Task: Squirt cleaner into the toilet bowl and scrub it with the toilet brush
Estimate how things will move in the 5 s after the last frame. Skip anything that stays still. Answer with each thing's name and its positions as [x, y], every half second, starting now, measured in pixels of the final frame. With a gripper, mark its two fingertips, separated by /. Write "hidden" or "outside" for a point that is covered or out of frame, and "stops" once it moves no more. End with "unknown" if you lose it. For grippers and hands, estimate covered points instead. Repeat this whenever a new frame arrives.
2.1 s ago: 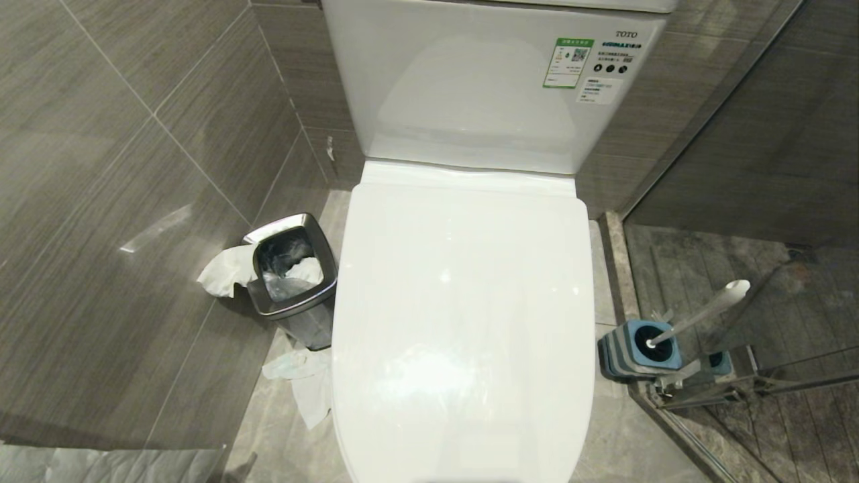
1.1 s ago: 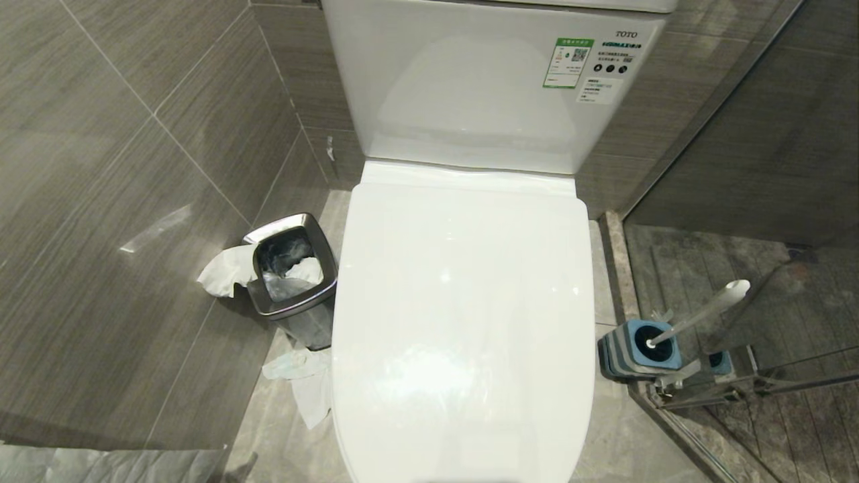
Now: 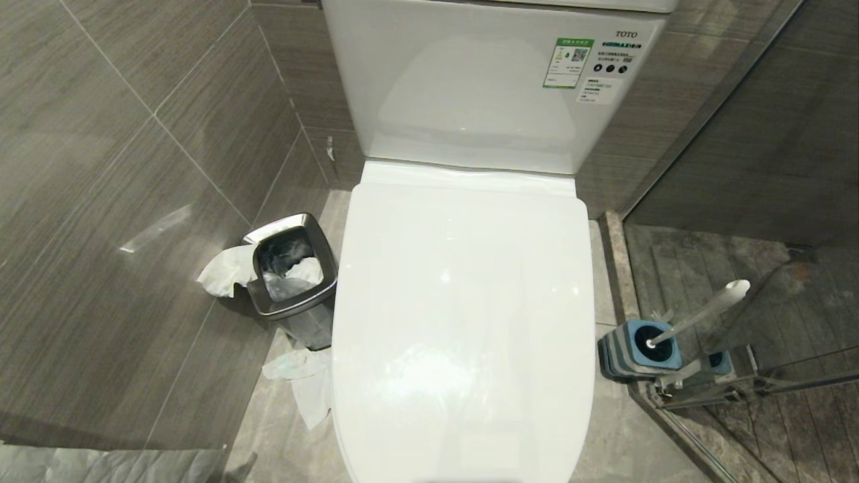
robot's left gripper: outside outside outside outside [103, 337]/[106, 337] [212, 306]/[213, 307] [249, 302]/[251, 303] [277, 330]/[278, 330] [271, 341]/[272, 340] [263, 364]/[263, 364] [274, 397]/[274, 397]

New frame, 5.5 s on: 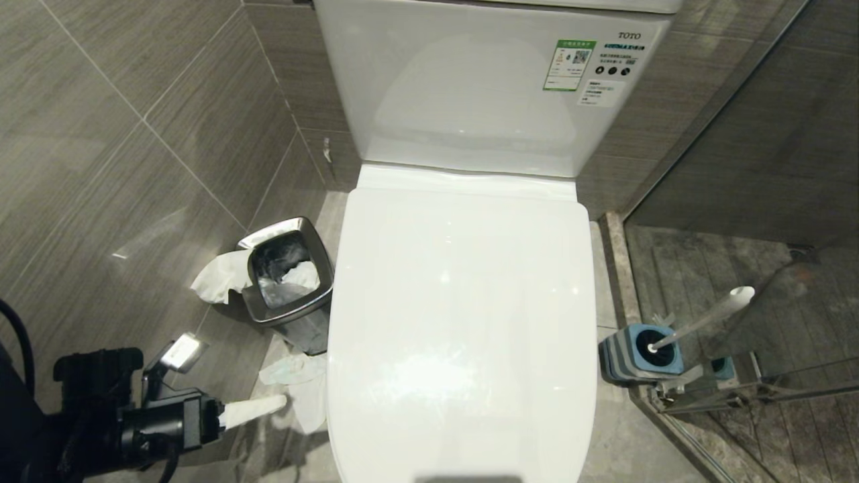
robot's left gripper: [287, 405]/[287, 405] [309, 403]/[309, 403] [309, 418]/[309, 418] [306, 440]/[306, 440] [302, 443]/[302, 444] [288, 450]/[282, 456] [289, 453]/[274, 464] [289, 454]/[267, 463] [280, 443]/[259, 445] [282, 436]/[263, 433] [285, 428]/[267, 424]

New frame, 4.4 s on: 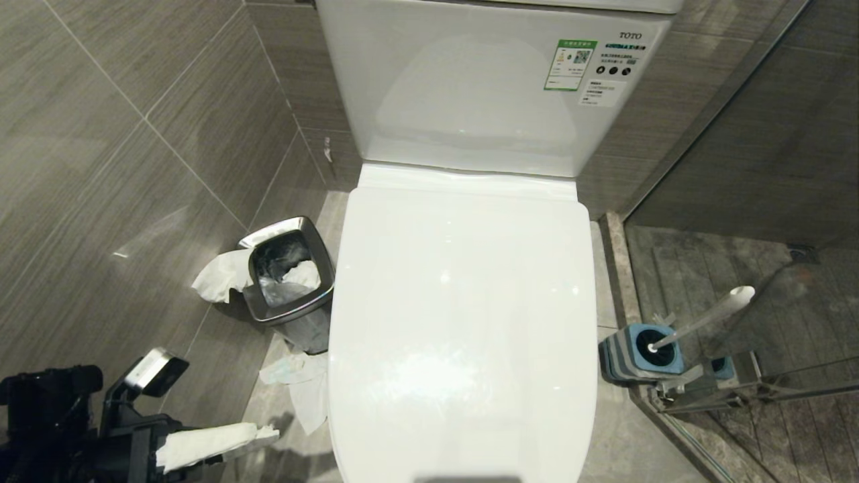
robot's left gripper: [281, 437]/[262, 435] [285, 430]/[266, 426] [287, 426]/[268, 422] [291, 428]/[272, 424] [298, 438]/[278, 436] [310, 441]/[293, 446] [326, 440]/[316, 452] [331, 435]/[325, 450] [336, 427]/[334, 445] [340, 429]/[342, 447] [356, 440]/[361, 468]

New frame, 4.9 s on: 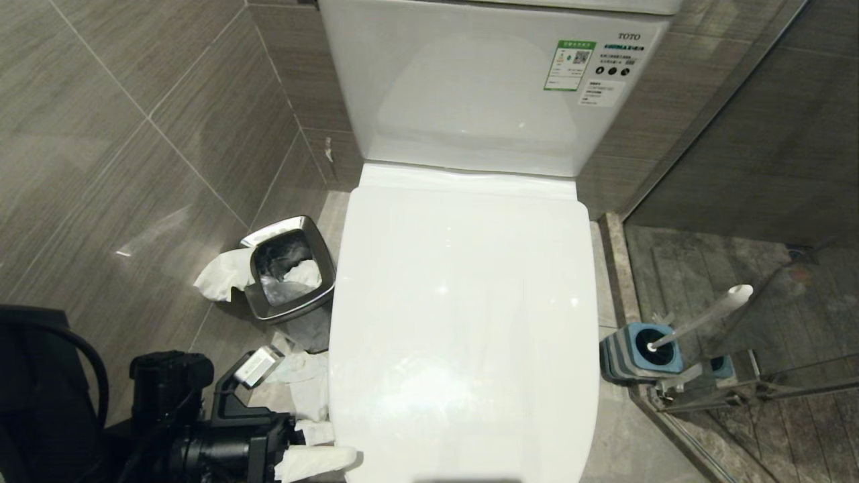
robot's left gripper: [354, 437]/[359, 463] [364, 452]/outside [371, 458]/[378, 482] [400, 430]/[416, 444] [396, 463]/[403, 480] [386, 477]/outside [391, 459]/outside [390, 448]/[391, 476] [388, 435]/[385, 468] [383, 426]/[374, 464] [371, 419]/[342, 457]

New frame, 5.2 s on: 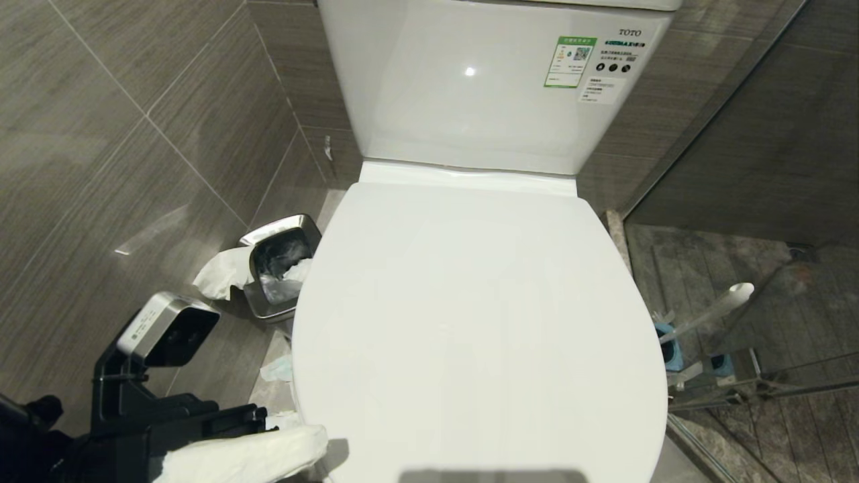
white toilet lid: [478, 352] [482, 348] [487, 338] [495, 313] [502, 279] [510, 233] [516, 179] [520, 121] [521, 81] [520, 57] [516, 42]
white toilet seat: hidden [482, 362] [487, 354] [494, 336] [501, 306] [508, 263] [514, 209] [519, 145] [521, 100] [519, 75] [515, 58]
robot's left gripper: [367, 409]/[335, 447] [365, 391]/[326, 428] [361, 361]/[306, 395] [346, 337]/[247, 359] [347, 288]/[224, 285] [354, 248]/[230, 213] [367, 208]/[257, 129] [369, 160]/[248, 23] [372, 107]/outside [400, 91]/outside [407, 57]/outside

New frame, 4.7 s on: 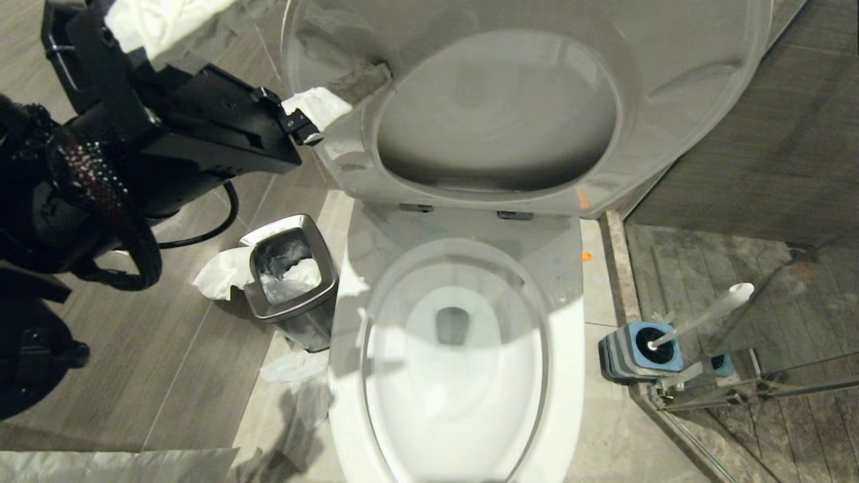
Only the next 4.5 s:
white toilet lid: [519, 46] [513, 38] [507, 31] [498, 36] stops
white toilet seat: [518, 63] [513, 54] [507, 44] [496, 44] stops
robot's left gripper: [403, 68]/outside [408, 52]/outside [413, 49]/outside [413, 45]/[426, 5] [416, 60]/[432, 31] [402, 18]/outside outside outside stops

